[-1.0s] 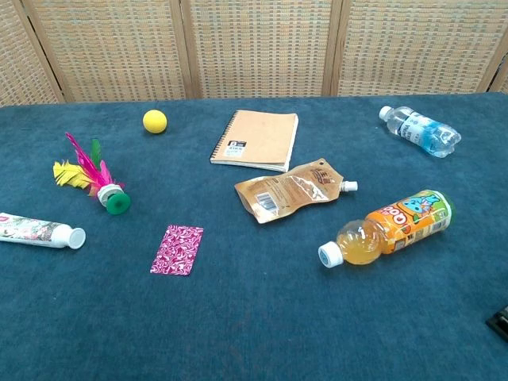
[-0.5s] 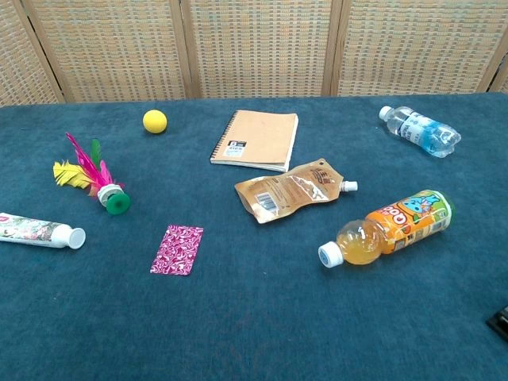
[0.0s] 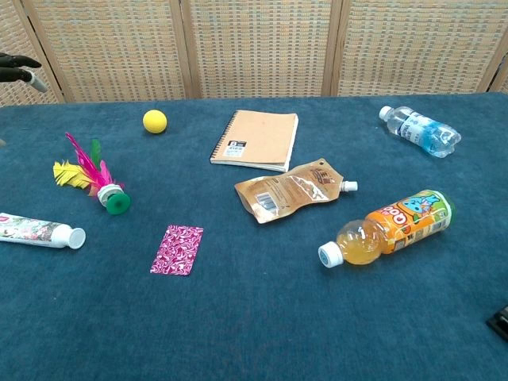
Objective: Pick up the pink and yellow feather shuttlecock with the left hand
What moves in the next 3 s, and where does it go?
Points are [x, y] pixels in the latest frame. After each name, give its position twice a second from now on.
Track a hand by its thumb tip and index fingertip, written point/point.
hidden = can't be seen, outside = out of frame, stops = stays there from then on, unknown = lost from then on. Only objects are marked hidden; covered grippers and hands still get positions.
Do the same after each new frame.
pink and yellow feather shuttlecock: [93, 176] [93, 176] [94, 175] [93, 158] [94, 143] [93, 139] [72, 141]
left robot hand: [4, 144]/[44, 90] [58, 155]/[88, 129] [77, 146]/[80, 141] [70, 124]/[73, 118] [78, 120]/[83, 114] [70, 137]/[100, 102] [33, 128]/[71, 38]

